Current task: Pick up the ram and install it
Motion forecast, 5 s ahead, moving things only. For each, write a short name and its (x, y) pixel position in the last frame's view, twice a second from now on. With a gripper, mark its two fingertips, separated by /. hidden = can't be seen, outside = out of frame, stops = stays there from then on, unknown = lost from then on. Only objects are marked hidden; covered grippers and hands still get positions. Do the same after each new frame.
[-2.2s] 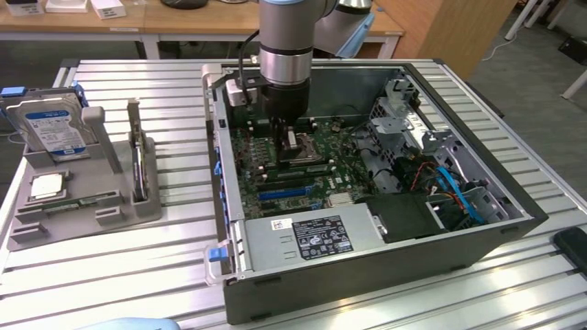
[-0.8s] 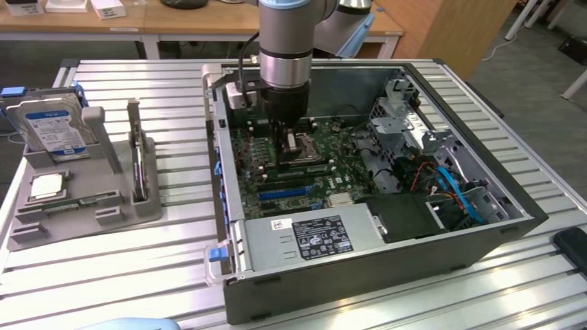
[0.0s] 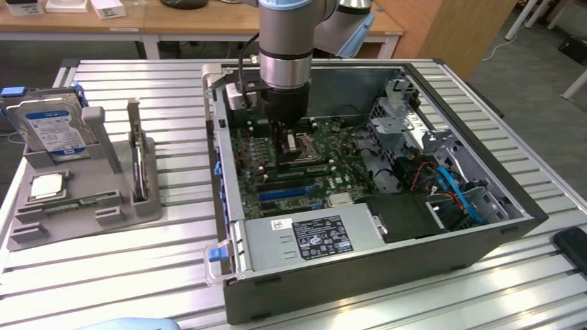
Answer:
gripper: (280, 170)/(280, 171) (279, 168)/(279, 168) (280, 166)/(280, 166) (285, 164)/(285, 164) (292, 161)/(292, 161) (296, 156)/(296, 156) (300, 149)/(300, 149) (303, 142)/(303, 142) (304, 139)/(304, 139) (304, 134)/(304, 135) (303, 131)/(303, 131)

